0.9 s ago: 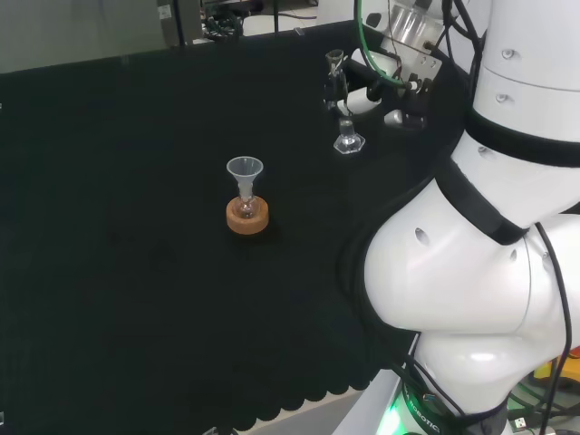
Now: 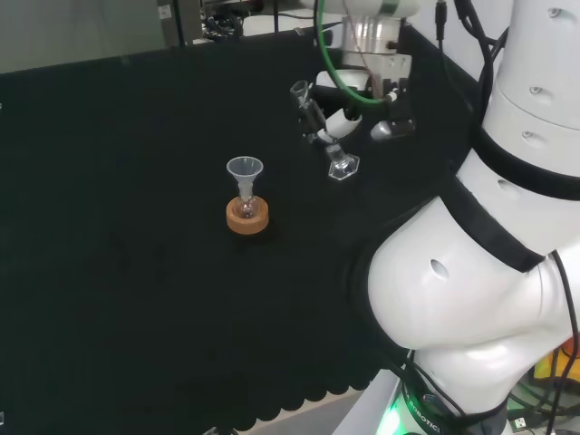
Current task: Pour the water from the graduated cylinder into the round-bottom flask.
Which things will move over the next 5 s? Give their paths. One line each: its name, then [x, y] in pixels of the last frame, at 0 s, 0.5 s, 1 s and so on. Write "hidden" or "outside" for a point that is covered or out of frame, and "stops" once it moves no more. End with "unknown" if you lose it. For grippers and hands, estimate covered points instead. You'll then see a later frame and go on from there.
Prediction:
clear glass graduated cylinder: [323, 130] [314, 160] [314, 163] [312, 167] [311, 168] [311, 166] [311, 163] [309, 160] [308, 155] [309, 152] [308, 150]
robot's hand: [315, 138] [300, 168] [307, 177] [305, 181] [304, 183] [308, 183] [308, 177] [306, 174] [306, 171] [309, 167] [308, 165]

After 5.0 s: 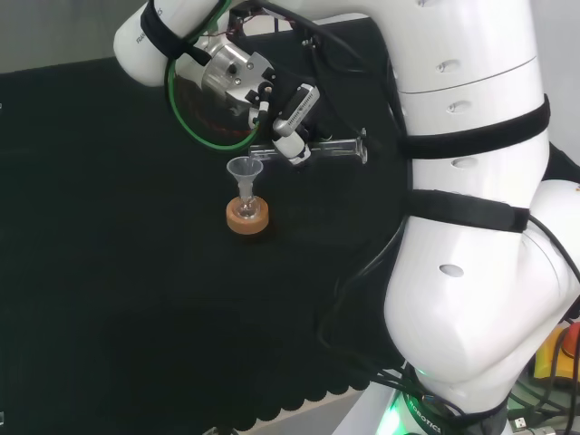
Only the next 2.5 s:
robot's hand: [308, 165] [309, 163] [310, 162] [310, 162] [307, 160] [310, 152]

